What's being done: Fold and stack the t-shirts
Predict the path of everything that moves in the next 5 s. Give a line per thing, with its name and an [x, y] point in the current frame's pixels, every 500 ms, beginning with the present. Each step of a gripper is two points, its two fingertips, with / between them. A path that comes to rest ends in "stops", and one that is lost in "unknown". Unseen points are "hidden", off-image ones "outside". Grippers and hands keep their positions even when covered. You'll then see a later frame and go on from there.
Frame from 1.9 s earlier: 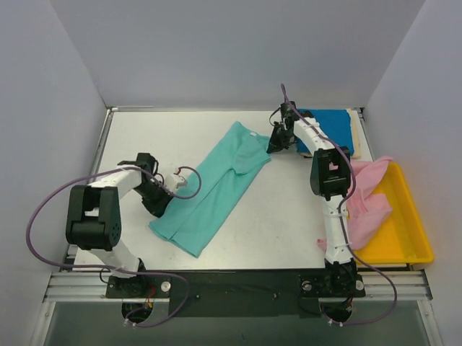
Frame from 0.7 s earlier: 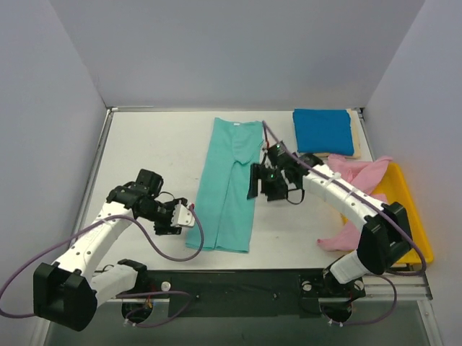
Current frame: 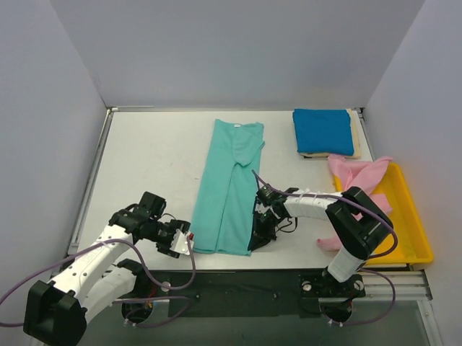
teal t-shirt: [230, 189] [236, 192] [236, 192] [237, 187] [238, 173] [239, 165] stops
robot's left gripper: [189, 234]/[184, 250] [204, 246]/[193, 264] [209, 252]/[201, 262] [208, 249]/[208, 249] [216, 203]/[216, 203] [220, 168]/[220, 168] [218, 164]/[218, 164] [214, 161]/[217, 169] [222, 164]/[223, 166] [222, 201]/[222, 202] [215, 191]/[213, 200]
robot's right gripper: [249, 249]/[251, 250] [263, 251]/[273, 255] [263, 256]/[267, 258] [262, 250]/[263, 251] [260, 199]/[262, 200] [263, 175]/[265, 176] [263, 170]/[264, 171] [261, 167]/[268, 172] [265, 170]/[267, 171] [270, 200]/[272, 201] [266, 197]/[277, 202]

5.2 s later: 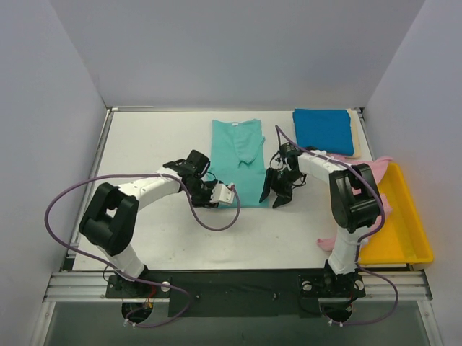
teal t-shirt: [238, 164] [238, 164] [236, 180] [234, 199] [232, 215] [234, 204] [238, 203] [241, 201] [245, 200] stops
robot's left gripper: [213, 198]/[211, 208] [213, 203]/[212, 209] [211, 207]/[211, 207] [199, 229]/[199, 229] [202, 201]/[202, 201] [212, 172]/[212, 172] [225, 171]/[225, 171] [230, 166]/[232, 171] [224, 159]/[226, 162] [226, 187]/[227, 188] [229, 181]/[230, 182]
robot's right gripper: [261, 202]/[273, 207] [264, 206]/[266, 207] [266, 207]/[268, 208] [267, 236]/[269, 236] [265, 204]/[267, 205] [267, 184]/[269, 185] [273, 195]/[275, 196] [279, 185]/[284, 189] [267, 189]/[269, 190] [271, 211]/[273, 212] [270, 192]/[272, 192]

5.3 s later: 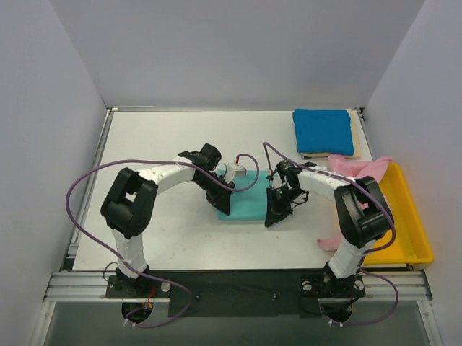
teal t-shirt: [245, 196] [248, 197] [248, 197] [248, 196] [248, 195] [246, 193] [253, 180] [267, 160] [289, 135] [305, 126] [320, 118]
robot's left gripper: [229, 212]/[230, 213] [225, 210]/[227, 212] [212, 191]/[226, 194] [224, 196]/[224, 196] [225, 193]/[225, 193] [224, 192]/[224, 192] [204, 173]/[217, 170] [195, 171]/[209, 170] stops
robot's right gripper: [265, 225]/[267, 225] [275, 216]/[279, 217] [269, 196]/[284, 201] [258, 195]/[269, 200] [267, 189]/[280, 196] [258, 191]/[259, 192] [264, 174]/[267, 175] [278, 151]/[280, 151] [295, 125]/[298, 124] [308, 114]/[311, 113] [326, 105]/[329, 105]

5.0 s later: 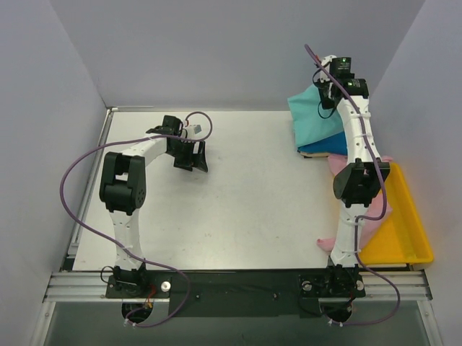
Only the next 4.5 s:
teal t-shirt: [319, 118] [324, 121] [325, 126] stops
robot's left gripper: [192, 170]/[207, 170] [190, 170]/[206, 171] [187, 169]/[203, 172] [187, 169]/[202, 172] [186, 169]/[202, 172] [185, 168]/[201, 172] [169, 152]/[185, 163] [152, 188]/[172, 192] [137, 196]/[158, 195] [132, 198]/[154, 195]
robot's right gripper: [326, 105]/[329, 104] [337, 113]/[340, 112] [341, 118]/[359, 116] [333, 101]/[334, 102] [296, 107]/[298, 108] [297, 99]/[299, 101] [306, 102]/[328, 106] [303, 185]/[326, 190] [312, 195]/[337, 200] [312, 196]/[338, 202]

